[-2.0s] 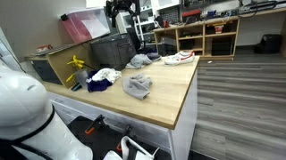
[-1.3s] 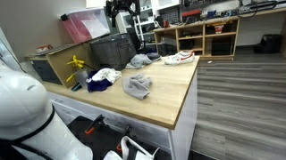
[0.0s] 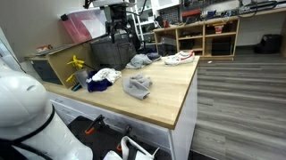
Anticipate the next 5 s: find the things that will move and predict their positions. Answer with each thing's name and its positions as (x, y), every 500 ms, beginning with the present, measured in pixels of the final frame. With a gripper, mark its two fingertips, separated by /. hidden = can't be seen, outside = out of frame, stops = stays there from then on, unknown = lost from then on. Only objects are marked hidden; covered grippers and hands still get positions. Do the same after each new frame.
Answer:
grey towel: (137, 86) (137, 86) (137, 86) (137, 86) (137, 86) (137, 86) (137, 86) (137, 86) (141, 85) (149, 85) (158, 85)
gripper: (130, 43)/(115, 44) (133, 54)/(119, 54) (132, 56)/(118, 56) (136, 66)/(122, 66) (140, 73)/(127, 74) (141, 78)/(136, 78) (141, 81)/(141, 81) (144, 83)/(144, 83) (153, 82)/(153, 82) (167, 83)/(167, 83) (178, 83)/(178, 83)

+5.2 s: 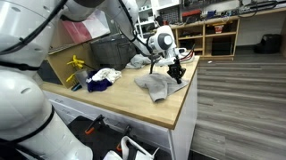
gripper: (180, 83)/(179, 83) (175, 67)/(167, 68) (164, 57)/(149, 59) (163, 60)/(147, 61) (163, 60)/(147, 61) (163, 60)/(147, 61) (165, 67)/(149, 67) (169, 72)/(153, 72) (172, 73)/(158, 73) (171, 75)/(158, 75) (169, 81)/(160, 80)

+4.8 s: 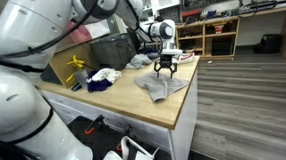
grey towel: (160, 84) (160, 84) (160, 84) (160, 84) (160, 84) (160, 85) (156, 88) (154, 89) stops
gripper: (171, 78)/(159, 78) (166, 83)/(161, 82) (164, 80)/(164, 80) (158, 76)/(158, 76) (150, 77)/(150, 77) (139, 81)/(139, 81) (129, 88)/(129, 88) (128, 93)/(120, 93) (142, 82)/(128, 82) (152, 83)/(139, 82) (152, 84)/(140, 83)

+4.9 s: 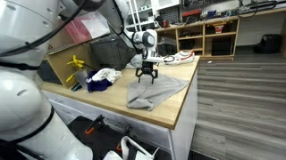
grey towel: (154, 89) (154, 89) (154, 89) (154, 89) (154, 89) (153, 90) (152, 91) (152, 90) (150, 91) (148, 91) (148, 91)
gripper: (152, 84)/(140, 83) (152, 85)/(140, 84) (150, 85)/(138, 84) (149, 86)/(137, 84) (147, 87)/(135, 85) (144, 88)/(134, 86) (140, 88)/(137, 87) (137, 84)/(136, 84) (129, 85)/(128, 85) (118, 89)/(115, 88) (114, 90)/(104, 86)

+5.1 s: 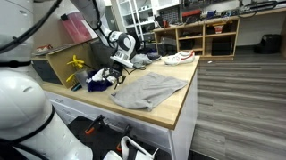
gripper: (115, 89)/(104, 85) (132, 81)/(119, 78) (148, 76)/(140, 76) (153, 77)/(153, 77) (158, 79)/(158, 79) (159, 78)/(159, 78) (158, 76)/(158, 76) (157, 73)/(157, 73) (161, 71)/(160, 71) (165, 66)/(157, 67) (164, 70)/(151, 68)

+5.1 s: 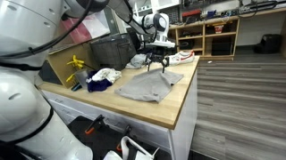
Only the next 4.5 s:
gripper: (163, 73)/(149, 71) (158, 84)/(144, 82) (157, 91)/(143, 89) (154, 97)/(145, 96) (150, 97)/(150, 97) (161, 94)/(153, 95) (165, 95)/(151, 97) (159, 101)/(153, 101) (156, 99)/(156, 99) (158, 98)/(157, 98)

